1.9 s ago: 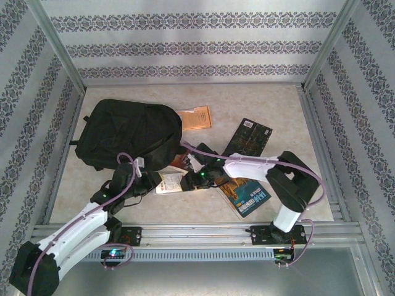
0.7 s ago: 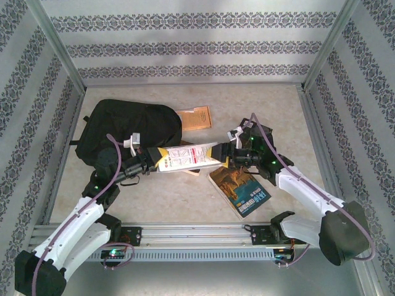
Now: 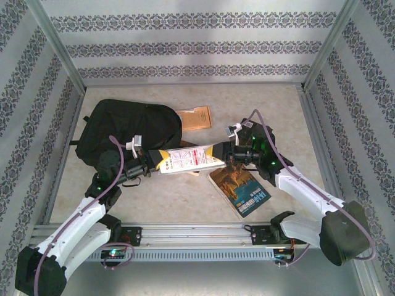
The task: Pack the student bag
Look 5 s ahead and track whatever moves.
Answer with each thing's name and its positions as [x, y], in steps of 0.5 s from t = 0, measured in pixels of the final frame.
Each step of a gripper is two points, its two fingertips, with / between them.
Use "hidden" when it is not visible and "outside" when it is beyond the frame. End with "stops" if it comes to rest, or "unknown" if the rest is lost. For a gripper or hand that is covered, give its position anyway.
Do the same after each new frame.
black backpack: [128, 134] [128, 134] [128, 134] [128, 134] [128, 134] [136, 138] [145, 142] [144, 146] [145, 147] [145, 147] [142, 148]
white book with red text: [192, 158] [205, 156] [214, 157] [217, 158] [217, 159] [210, 151] [197, 140] [181, 136] [174, 136] [174, 136] [174, 141]
robot's left gripper: [168, 155]/[168, 154] [161, 157]/[168, 151] [150, 127]/[166, 128] [164, 127]/[179, 132] [167, 132]/[171, 134] [165, 127]/[165, 127] [151, 125]/[152, 125] [149, 138]/[156, 138] [146, 129]/[158, 129] [158, 126]/[158, 126] [143, 116]/[144, 116]
robot's right gripper: [206, 153]/[207, 155] [216, 150]/[216, 150] [227, 153]/[227, 153] [228, 155]/[228, 155] [227, 155]/[228, 155] [227, 149]/[228, 149] [210, 134]/[211, 134] [189, 129]/[189, 129] [181, 131]/[182, 131] [182, 131]/[182, 132] [185, 135]/[186, 136]

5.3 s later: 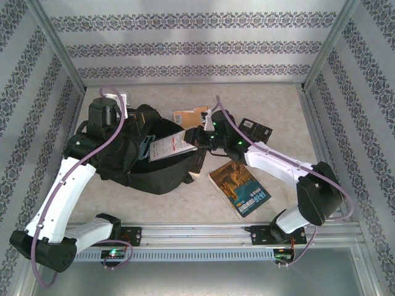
black backpack: [138, 150] [138, 149] [134, 148] [134, 146] [136, 147] [133, 146] [129, 145] [128, 144] stops
white book with red text: [173, 145] [155, 143] [143, 145] [142, 143] [145, 143] hidden hidden hidden hidden hidden hidden
teal and orange book: [239, 188] [239, 188] [239, 188] [239, 188] [239, 188] [233, 184] [224, 179] [224, 178] [227, 177] [228, 175] [224, 172]
dark red Three Days to See book: [186, 157] [186, 157] [186, 157] [186, 157] [186, 157] [184, 157] [181, 157] [180, 157] [180, 157] [179, 156] [176, 153]
black book with barcode: [248, 141] [248, 141] [248, 141] [248, 141] [248, 141] [248, 141] [248, 141] [248, 141] [250, 140] [254, 139] [260, 139]
robot's left gripper: [140, 116]/[141, 116] [143, 118]/[144, 118] [138, 114]/[139, 114] [122, 113]/[123, 113] [126, 116]/[127, 116] [148, 125]/[161, 125] [172, 140]/[184, 141] [198, 183]/[206, 186] [202, 186]/[210, 188] [200, 168]/[209, 170] [195, 164]/[206, 166]
robot's right gripper: [182, 138]/[184, 138] [161, 134]/[163, 137] [139, 135]/[150, 142] [153, 133]/[168, 134] [201, 135]/[219, 138] [227, 175]/[239, 177] [210, 166]/[219, 170] [227, 152]/[239, 158] [231, 160]/[245, 165] [229, 173]/[244, 178] [233, 171]/[247, 177]

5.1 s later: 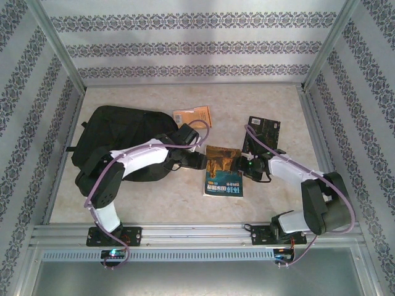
teal and orange book: [223, 171] [220, 171] [218, 171] [217, 170] [218, 170] [217, 170] [214, 158] [210, 142] [206, 139] [203, 140] [200, 135]
robot's left gripper: [194, 164]/[204, 166] [200, 171]/[209, 170] [202, 171]/[205, 170] [202, 170]/[204, 170] [202, 170]/[204, 170] [203, 170]/[204, 170] [196, 164]/[208, 162] [188, 143]/[198, 138] [194, 134]/[193, 132] [194, 134]/[193, 133] [191, 129]/[190, 128]
robot's right gripper: [234, 170]/[246, 175] [232, 168]/[241, 172] [228, 166]/[235, 170] [228, 165]/[236, 170] [230, 167]/[238, 171] [221, 167]/[226, 171] [219, 160]/[220, 161] [213, 140]/[213, 141] [209, 142]/[209, 142] [207, 140]/[208, 140] [211, 133]/[215, 136]

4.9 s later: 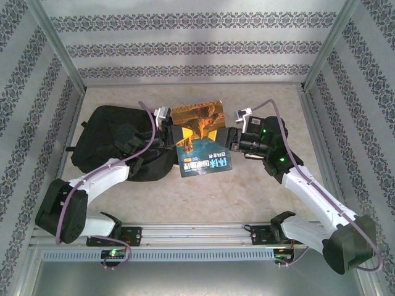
black backpack: [125, 143] [125, 143] [125, 143] [125, 143] [125, 143] [125, 143] [125, 143] [130, 144] [135, 146] [140, 147] [140, 149]
teal and orange book: [201, 139] [194, 119] [193, 118] [194, 120] [193, 122] [196, 124] [221, 139] [220, 144] [219, 149] [216, 153] [202, 151]
robot's left gripper: [192, 133]/[192, 132] [185, 117]/[185, 116] [186, 117]/[186, 116] [185, 120]/[185, 119] [183, 121]/[183, 120] [181, 122]/[181, 121] [170, 114]/[185, 113] [164, 142]/[179, 147] [166, 146]/[167, 146] [171, 139]/[172, 139] [168, 141]/[168, 141]
robot's right gripper: [209, 135]/[211, 137] [201, 138]/[205, 141] [196, 129]/[198, 132] [199, 129]/[202, 131] [206, 129]/[209, 132] [204, 128]/[204, 128] [229, 143]/[230, 143] [236, 153]/[237, 154] [234, 155]/[235, 155] [222, 152]/[223, 153] [219, 146]/[220, 146]

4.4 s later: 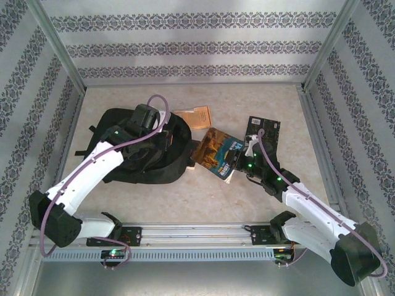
black backpack: [139, 147] [140, 149] [141, 150] [143, 150] [144, 150] [143, 150] [138, 150] [138, 150] [139, 150] [137, 150] [131, 149]
white book with red text: hidden hidden hidden hidden hidden hidden [151, 144] [149, 145] hidden hidden [142, 148]
teal and orange book: [218, 154] [205, 151] [191, 149] [181, 147] [178, 150] [177, 150] [190, 154] [180, 149] [163, 144] [144, 142] [136, 144]
robot's left gripper: [169, 139]/[170, 139] [169, 140]/[170, 140] [165, 142]/[169, 141] [156, 131]/[170, 131] [140, 132]/[158, 131] [148, 130]/[148, 130] [144, 127]/[145, 127] [144, 127]/[145, 126] [143, 124]/[145, 124] [143, 123]/[144, 123] [117, 120]/[118, 120]
robot's right gripper: [226, 155]/[227, 155] [221, 146]/[222, 146] [199, 147]/[200, 148] [188, 144]/[189, 145] [185, 148]/[186, 149] [186, 149]/[186, 149] [202, 152]/[203, 152] [193, 145]/[194, 146] [177, 140]/[178, 141] [142, 135]/[146, 138] [147, 132]/[160, 133]

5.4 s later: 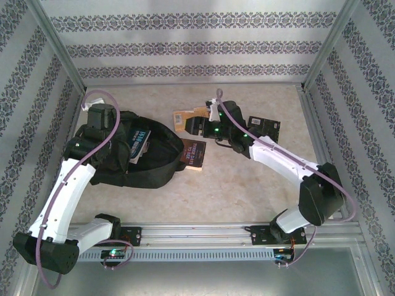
dark red Three Days to See book: [183, 154] [183, 154] [192, 155] [201, 162] [205, 167] [205, 169] [205, 172] [205, 174] [203, 174] [199, 175] [203, 163]
robot's left gripper: [110, 123]/[111, 122] [117, 129]/[118, 128] [133, 131]/[148, 128] [179, 143]/[194, 147] [186, 172]/[200, 173] [186, 176]/[197, 176] [187, 176]/[193, 176] [187, 176]/[191, 176] [187, 176]/[190, 176] [187, 175]/[189, 175] [185, 176]/[193, 176]
robot's right gripper: [185, 125]/[196, 127] [191, 139]/[198, 140] [192, 148]/[197, 148] [210, 163]/[217, 164] [218, 160]/[230, 162] [210, 157]/[219, 159] [211, 165]/[218, 168] [212, 167]/[218, 171] [212, 172]/[217, 173] [206, 173]/[210, 176] [207, 177]/[208, 178]

